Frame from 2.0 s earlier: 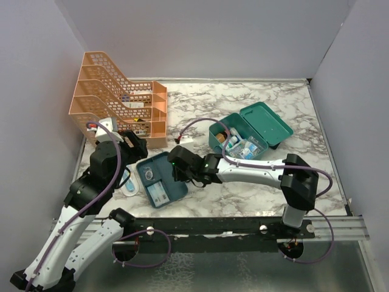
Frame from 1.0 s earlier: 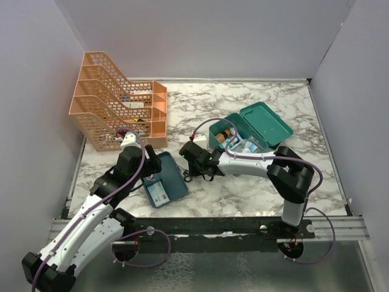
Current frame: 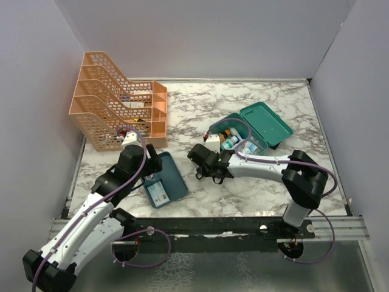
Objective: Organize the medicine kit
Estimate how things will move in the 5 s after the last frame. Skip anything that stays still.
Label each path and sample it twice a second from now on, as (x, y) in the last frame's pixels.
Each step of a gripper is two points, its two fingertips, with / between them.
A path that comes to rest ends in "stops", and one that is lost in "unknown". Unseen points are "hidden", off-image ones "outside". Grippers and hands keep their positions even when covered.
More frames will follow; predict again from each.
black-handled scissors: (201, 169) (191, 169) (180, 172) (172, 175) (170, 176) (170, 179) hidden hidden hidden hidden hidden
robot's left gripper: (145, 163)/(161, 160) (144, 158)/(160, 155) (142, 158)/(158, 154) (141, 157)/(157, 154) (139, 156)/(156, 152) (139, 156)/(156, 152) (137, 153)/(155, 150) (102, 137)/(122, 131) (89, 138)/(117, 129) stops
robot's right gripper: (207, 170)/(208, 170) (201, 169)/(202, 169) (185, 174)/(186, 174) (180, 176)/(181, 176) (175, 175)/(176, 175) (177, 182)/(178, 182) (179, 180)/(184, 179) (165, 183)/(171, 181) (157, 191)/(162, 188) (161, 191)/(165, 189) (163, 189)/(167, 187)

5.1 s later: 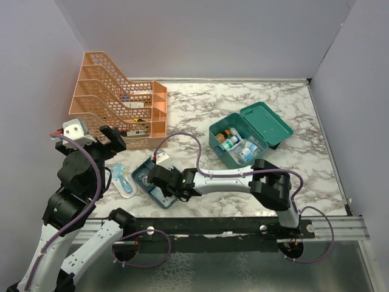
blue divided tray: (159, 182) (159, 182) (159, 182) (159, 181) (160, 177) (169, 156) (192, 125) (215, 122) (231, 125) (236, 134) (238, 135)
robot's left gripper: (88, 136)/(115, 127) (90, 137)/(117, 128) (97, 137)/(124, 129) (99, 136)/(125, 129) (101, 136)/(128, 129) (100, 136)/(126, 128) (110, 137)/(135, 130) (137, 145)/(160, 144) (148, 154)/(168, 155) stops
robot's right gripper: (163, 189)/(167, 186) (164, 186)/(168, 184) (164, 183)/(166, 182) (164, 183)/(166, 182) (167, 180)/(167, 179) (176, 164)/(177, 163) (201, 127)/(201, 126) (232, 114)/(233, 114) (231, 127)/(232, 127) (242, 136)/(242, 135) (243, 138)/(244, 137)

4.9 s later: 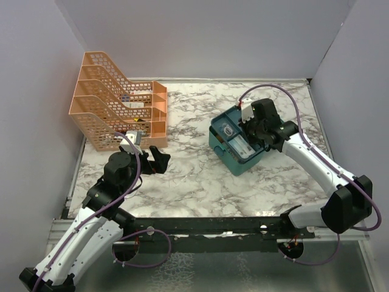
blue divided tray: (238, 134) (236, 138) (235, 138) (227, 140) (215, 143) (208, 145) stops
green medicine box with hinged lid: (249, 137) (249, 137) (247, 137) (241, 139) (229, 143) (222, 145) stops
robot's left gripper: (149, 153)/(169, 155) (149, 153)/(169, 155) (149, 153)/(170, 155) (150, 153)/(170, 154) (150, 153)/(170, 155) (150, 153)/(170, 155) (150, 153)/(170, 155) (148, 153)/(169, 154) (154, 152)/(174, 154) (157, 150)/(176, 152) (162, 149)/(180, 150)
robot's right gripper: (243, 136)/(244, 136) (242, 140)/(243, 139) (240, 141)/(240, 141) (232, 143)/(233, 142) (217, 149)/(218, 149) (209, 150)/(210, 149) (211, 148)/(220, 147) (235, 127)/(249, 132) (263, 136)/(275, 146) (263, 145)/(272, 155) (256, 146)/(264, 157)

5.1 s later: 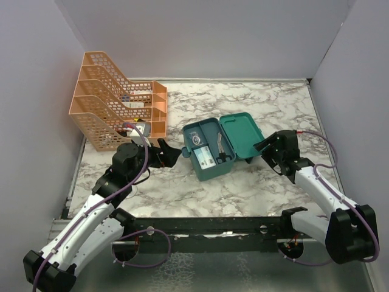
blue divided tray: (208, 144) (208, 143) (208, 143) (208, 143) (210, 147) (210, 155) (210, 158) (209, 158) (206, 159) hidden hidden
green medicine box with hinged lid: (222, 145) (222, 143) (221, 142) (222, 142) (225, 142) (224, 144) (220, 145) (215, 147) (208, 153) (205, 156) (205, 157)
robot's left gripper: (163, 149)/(181, 150) (163, 149)/(181, 150) (163, 150)/(181, 151) (163, 150)/(181, 151) (164, 151)/(182, 151) (172, 156)/(188, 153) (177, 155)/(186, 152) (178, 156)/(185, 153) (178, 155)/(185, 152) (171, 156)/(181, 153) (158, 158)/(172, 154)
robot's right gripper: (256, 145)/(263, 155) (258, 135)/(264, 140) (256, 139)/(265, 147) (258, 142)/(262, 147) (265, 136)/(268, 138) (266, 130)/(268, 131) (259, 129)/(262, 130) (245, 132)/(250, 132) (229, 144)/(239, 139) (221, 161)/(233, 150) (218, 164)/(230, 153)

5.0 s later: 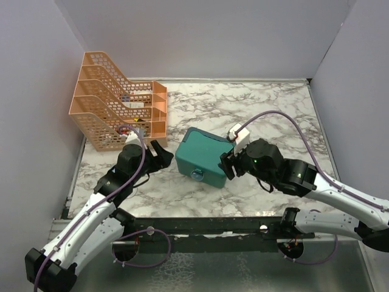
robot's left gripper: (158, 158)/(172, 154) (167, 150)/(183, 148) (176, 152)/(184, 152) (166, 157)/(183, 154) (176, 157)/(186, 154) (182, 144)/(189, 142) (179, 143)/(196, 141) (174, 159)/(188, 154) (182, 159)/(191, 150) (185, 161)/(193, 151) (187, 160)/(194, 152)
robot's right gripper: (218, 163)/(231, 152) (226, 155)/(241, 155) (228, 156)/(236, 157) (223, 135)/(237, 135) (214, 140)/(224, 138) (220, 149)/(228, 148) (219, 150)/(226, 152) stops

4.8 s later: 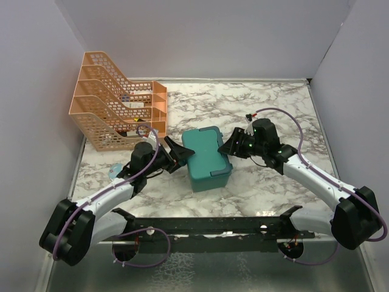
robot's left gripper: (187, 161)/(195, 151) (187, 160)/(193, 153) (185, 161)/(192, 154) (184, 160)/(192, 155) (181, 159)/(190, 156) (180, 159)/(189, 156) (180, 158)/(187, 156) (181, 158)/(186, 157) (183, 159)/(186, 158) stops

